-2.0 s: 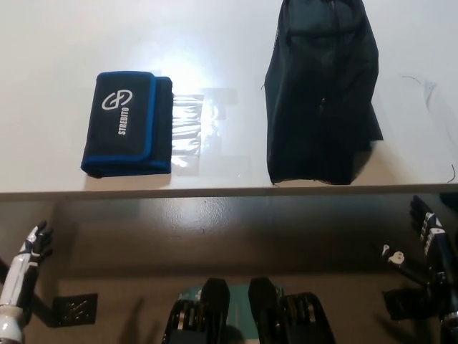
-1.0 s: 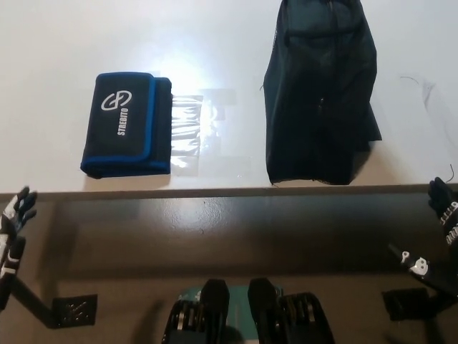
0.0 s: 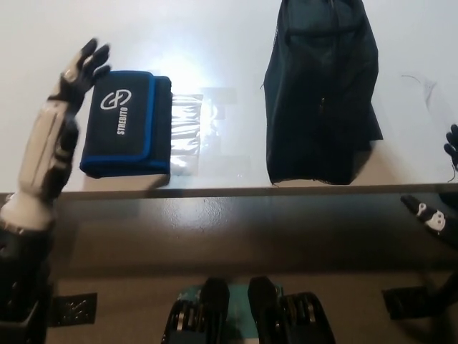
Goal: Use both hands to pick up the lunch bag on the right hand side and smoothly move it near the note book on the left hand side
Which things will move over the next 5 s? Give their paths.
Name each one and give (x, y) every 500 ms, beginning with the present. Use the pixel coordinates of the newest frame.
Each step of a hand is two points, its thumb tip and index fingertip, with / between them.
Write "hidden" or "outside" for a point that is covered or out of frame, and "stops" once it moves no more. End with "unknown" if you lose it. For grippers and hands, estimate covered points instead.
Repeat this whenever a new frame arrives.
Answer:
black lunch bag: (321, 89) (321, 89) (321, 89) (321, 89) (321, 89) (321, 85) (313, 82) (289, 82) (243, 84) (208, 88) (202, 89)
left robot hand: (72, 120)/(95, 39) (142, 54)/(149, 0) (190, 1)/(188, 0) (230, 0)/(225, 0) (259, 2)/(252, 1) (274, 25)/(270, 22) (276, 27)/(276, 24) (251, 26)/(255, 21) (200, 22)/(208, 17) (160, 20)/(170, 13) (152, 18)/(161, 11)
right robot hand: (402, 197)/(457, 120) (396, 139)/(457, 57) (384, 84)/(448, 10) (394, 47)/(440, 2) (394, 33)/(421, 1) (378, 27)/(385, 11) (365, 22)/(363, 10) (336, 25)/(332, 11) (284, 27)/(282, 13) (243, 33)/(244, 17) (232, 40)/(236, 17)

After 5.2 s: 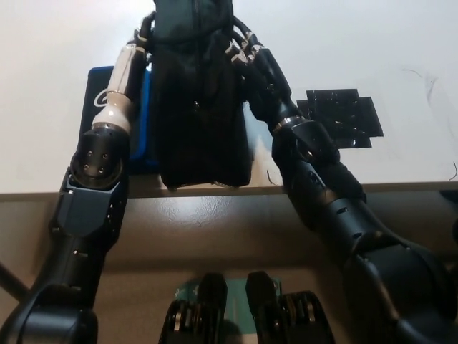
black lunch bag: (199, 89) (208, 90) stops
left robot hand: (148, 18)/(158, 11) (149, 54)/(146, 44) (99, 50)/(90, 24) (54, 75)/(46, 30) (23, 121)/(18, 69) outside (0, 213)/(3, 166) (0, 233)/(6, 189) (0, 243)/(5, 200) stops
right robot hand: (228, 42)/(233, 17) (247, 55)/(264, 22) (272, 54)/(318, 11) (320, 68)/(379, 12) (380, 110)/(443, 49) (390, 156)/(446, 100) (374, 187)/(427, 132) (372, 204)/(423, 149) (369, 211)/(419, 156) (371, 220)/(421, 163) (371, 218)/(421, 159)

